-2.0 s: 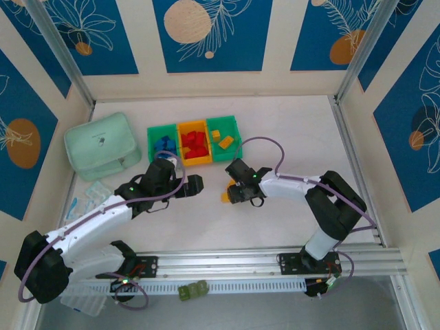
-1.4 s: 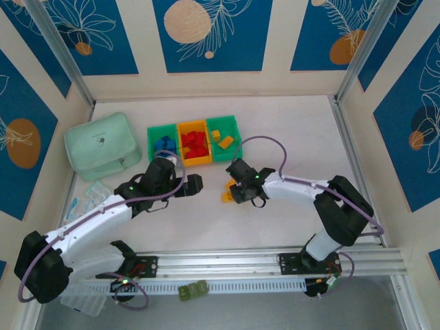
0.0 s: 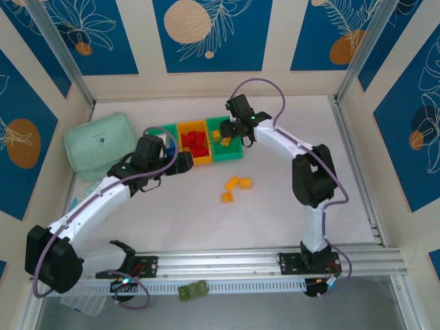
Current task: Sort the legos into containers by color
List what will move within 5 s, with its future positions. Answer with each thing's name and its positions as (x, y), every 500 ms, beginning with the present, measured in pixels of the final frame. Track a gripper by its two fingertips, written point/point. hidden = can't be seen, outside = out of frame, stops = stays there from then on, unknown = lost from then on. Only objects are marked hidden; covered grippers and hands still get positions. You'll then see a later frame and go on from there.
yellow lego brick: (245, 183) (245, 183) (245, 183) hidden hidden hidden hidden (225, 134) stops
robot's left gripper: (166, 164)/(188, 159) (172, 174)/(193, 171) (183, 185)/(204, 184) (182, 185)/(203, 182) (181, 186)/(203, 183) (174, 175)/(197, 172) (165, 169)/(188, 165) (165, 168)/(187, 164) (168, 173)/(190, 169) (172, 183)/(193, 179) (173, 183)/(194, 179)
robot's right gripper: (226, 130)/(238, 128) (238, 163)/(254, 161) (232, 185)/(252, 183) (240, 184)/(254, 182) (243, 182)/(252, 181) (234, 153)/(243, 152) (226, 132)/(236, 131) (224, 133)/(237, 131) (227, 155)/(243, 153) (222, 177)/(240, 177) (221, 179)/(239, 181)

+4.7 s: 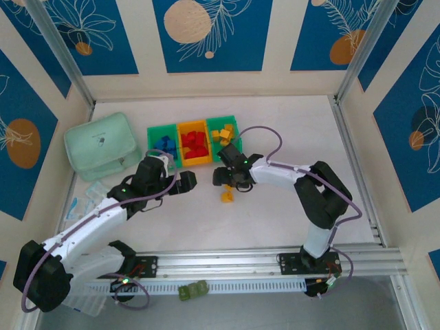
long yellow lego brick: (232, 184) (232, 184) (232, 184) hidden hidden hidden hidden (222, 134) stops
robot's left gripper: (173, 183)/(194, 179) (173, 183)/(193, 178) (172, 182)/(193, 178) (172, 182)/(193, 178) (173, 170)/(195, 167) (170, 164)/(192, 160) (171, 164)/(192, 160) (170, 182)/(191, 178) (174, 193)/(195, 189) stops
robot's right gripper: (220, 180)/(238, 181) (222, 178)/(240, 180) (228, 182)/(241, 182) (233, 182)/(240, 182) (231, 153)/(237, 153) (222, 131)/(231, 130) (223, 136)/(237, 135) (223, 175)/(242, 172) (220, 197)/(241, 195) (221, 198)/(237, 197) (225, 199)/(236, 197)

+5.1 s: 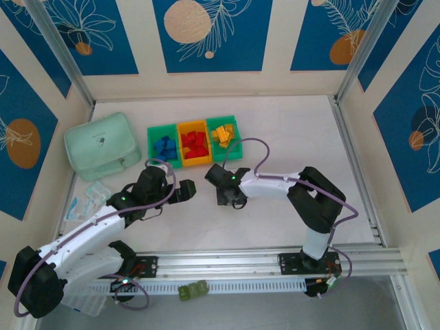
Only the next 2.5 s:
robot's left gripper: (172, 192)/(193, 187) (173, 189)/(194, 184) (170, 169)/(191, 164) (167, 166)/(188, 160) (143, 159)/(166, 152) (109, 177)/(134, 171)
robot's right gripper: (225, 198)/(236, 197) (226, 183)/(236, 182) (225, 139)/(235, 139) (217, 126)/(230, 125) (236, 124)/(259, 124) (289, 157)/(312, 164)

